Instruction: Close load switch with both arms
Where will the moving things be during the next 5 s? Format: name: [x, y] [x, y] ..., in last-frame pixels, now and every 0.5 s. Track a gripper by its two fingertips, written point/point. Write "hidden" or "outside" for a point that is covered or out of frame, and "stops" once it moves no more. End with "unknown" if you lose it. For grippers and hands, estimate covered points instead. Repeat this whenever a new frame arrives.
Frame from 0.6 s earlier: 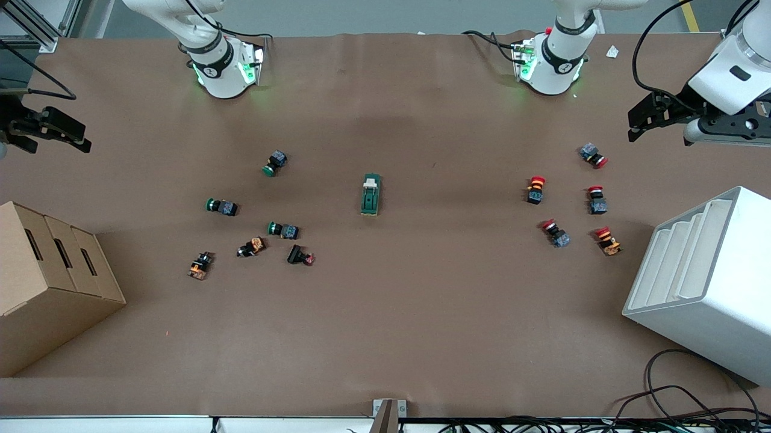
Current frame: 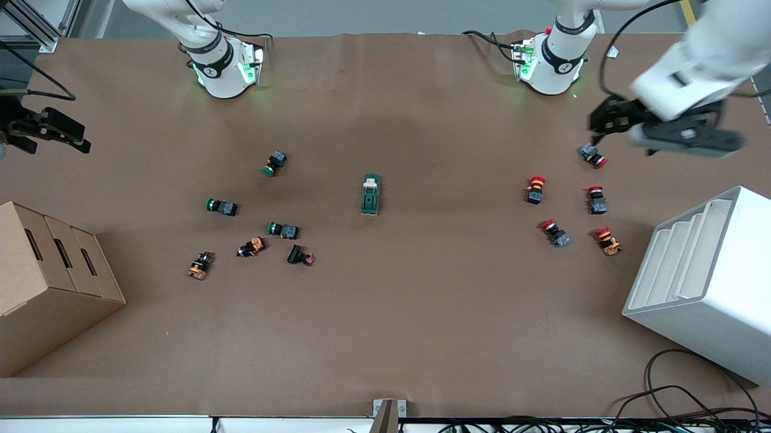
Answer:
robot's left gripper: [595, 143]/[647, 151] [447, 153]/[490, 159] [365, 149]/[400, 149] [354, 161]/[383, 156] [357, 171]/[386, 170] [361, 178]/[389, 178] stops
robot's right gripper: [38, 150]/[88, 149] [62, 186]/[108, 186] [97, 206]/[138, 210] [231, 204]/[263, 221] [315, 201]/[341, 221] [340, 192]/[364, 210] [363, 176]/[385, 195] [365, 177]/[386, 196] [370, 179]/[389, 200] [370, 179]/[390, 201] [373, 197]/[392, 220]

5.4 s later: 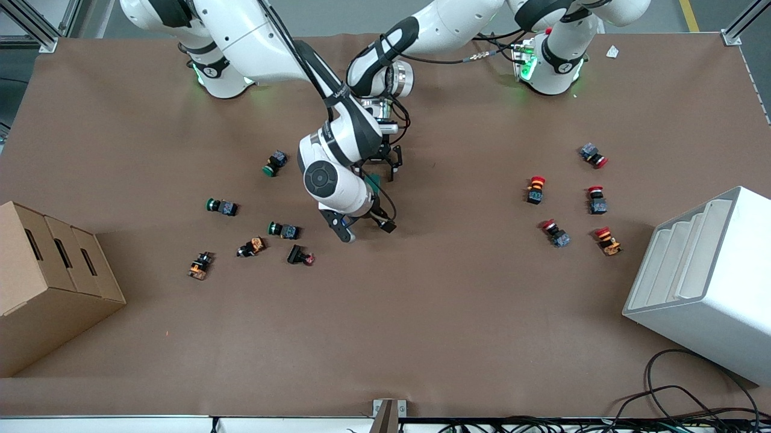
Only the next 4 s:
robot's left gripper: [362, 181]/[391, 181] [361, 182]/[390, 182] [361, 182]/[390, 181] [352, 171]/[383, 165] [368, 171]/[407, 162] [473, 178]/[523, 177] [572, 168]/[626, 174] [604, 152]/[656, 157] [618, 148]/[670, 151]
robot's right gripper: [373, 202]/[392, 224] [371, 204]/[391, 226] [324, 235]/[347, 255] [216, 259]/[250, 267] [83, 242]/[127, 240] [28, 213]/[76, 210] [39, 204]/[86, 199] [40, 188]/[90, 184] [42, 166]/[91, 163]

